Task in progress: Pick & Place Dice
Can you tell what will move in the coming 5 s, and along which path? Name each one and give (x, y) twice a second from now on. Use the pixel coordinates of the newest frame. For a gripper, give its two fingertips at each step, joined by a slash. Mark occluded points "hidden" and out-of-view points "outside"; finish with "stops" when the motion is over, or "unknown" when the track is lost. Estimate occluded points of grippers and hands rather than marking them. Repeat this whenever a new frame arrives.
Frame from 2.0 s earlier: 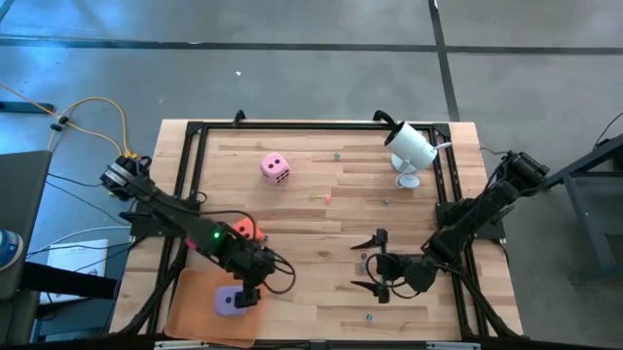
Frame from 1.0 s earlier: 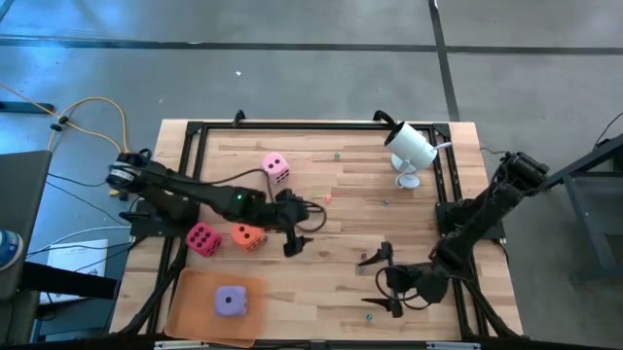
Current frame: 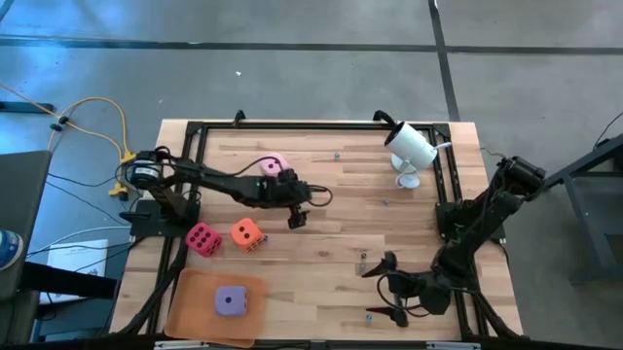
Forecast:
robot's left gripper: (305, 185)/(310, 209) (304, 182)/(310, 204) (304, 183)/(312, 204) (306, 186)/(315, 206) (308, 185)/(314, 207) (311, 185)/(317, 207) (311, 189)/(317, 206) (311, 193)/(315, 203) (313, 200)/(314, 203) (314, 201)/(315, 204) (296, 223)/(297, 227)

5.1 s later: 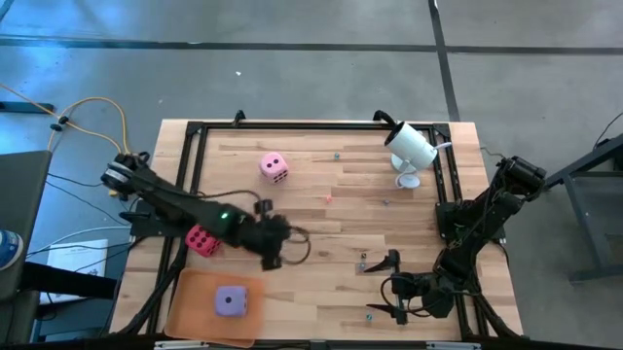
large purple die: (231, 300) (231, 300) (231, 300) (231, 300) (231, 300) (231, 300) (232, 300) (234, 300) (240, 297) stops
robot's left gripper: (287, 231)/(288, 235) (233, 275)/(234, 279) (203, 285)/(205, 288) (205, 285)/(209, 289) (202, 284)/(210, 292) (204, 284)/(209, 293) (207, 297)/(214, 305) (208, 295)/(215, 304) (228, 303)/(233, 314) (224, 305)/(229, 316) (245, 273)/(246, 288)
robot's right gripper: (366, 305)/(364, 274) (365, 302)/(363, 271) (356, 289)/(357, 259) (352, 284)/(353, 254) stops

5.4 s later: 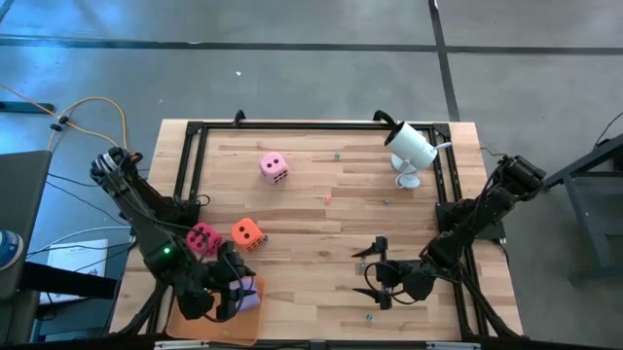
robot's left gripper: (256, 275)/(257, 291) (265, 270)/(268, 300) (270, 272)/(270, 301) (273, 261)/(277, 291) (267, 254)/(269, 284) (236, 215)/(248, 238) (228, 219)/(247, 235) (234, 219)/(250, 237) (234, 220)/(249, 238) (234, 221)/(249, 240) (236, 225)/(250, 244)

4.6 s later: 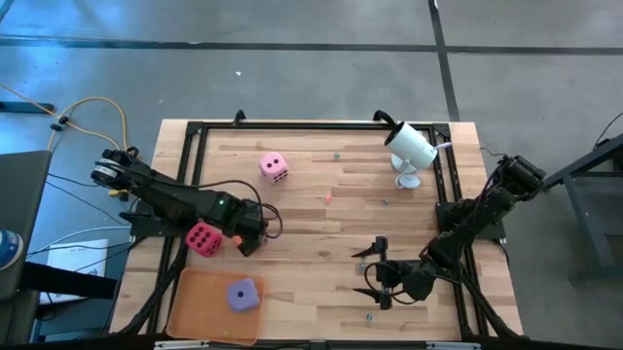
robot's left gripper: (236, 222)/(250, 240) (237, 225)/(251, 244) (236, 222)/(250, 240) (238, 225)/(252, 243) (239, 223)/(254, 240) (238, 223)/(254, 240) (238, 221)/(253, 239) (238, 224)/(253, 241) (237, 224)/(252, 241) (238, 226)/(250, 241) (248, 228)/(259, 244)

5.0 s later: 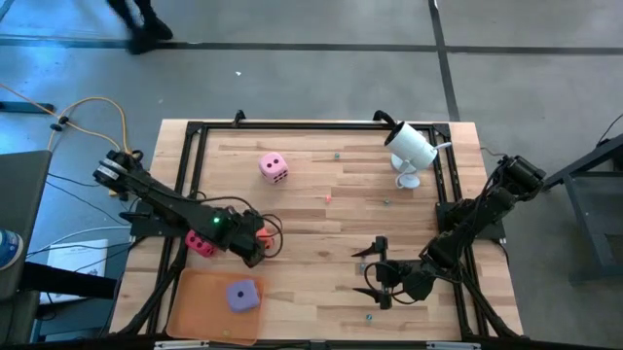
large orange die: (257, 237) (251, 225) hidden hidden hidden (260, 231) stops
robot's left gripper: (248, 228)/(259, 244) (251, 232)/(259, 251) (254, 227)/(263, 246) (260, 225)/(268, 245) (258, 220)/(272, 243) (258, 217)/(274, 237) (247, 211)/(260, 233) (249, 205)/(262, 227) (255, 218)/(276, 230) (258, 229)/(282, 232) (260, 225)/(285, 225)
robot's right gripper: (352, 288)/(351, 258) (352, 288)/(352, 258) (352, 288)/(352, 258) (353, 288)/(352, 258) (353, 288)/(352, 258) (347, 265)/(354, 236) (335, 229)/(344, 202) (334, 221)/(343, 195) (334, 230)/(340, 203) stops

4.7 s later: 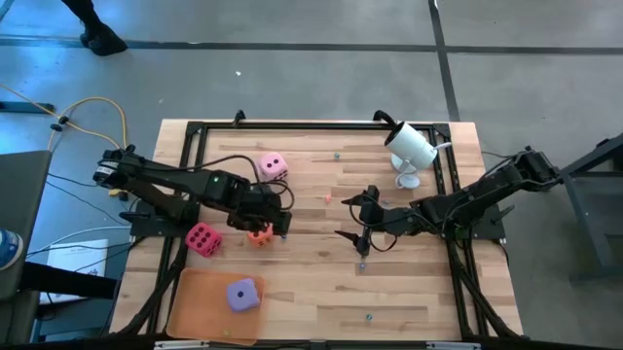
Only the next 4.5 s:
robot's left gripper: (264, 227)/(288, 231) (258, 221)/(283, 223) (238, 214)/(265, 219) (242, 222)/(268, 214) (247, 227)/(271, 215) (250, 231)/(272, 218) (247, 235)/(270, 221) (248, 237)/(270, 223) (250, 237)/(271, 225) (251, 238)/(272, 228)

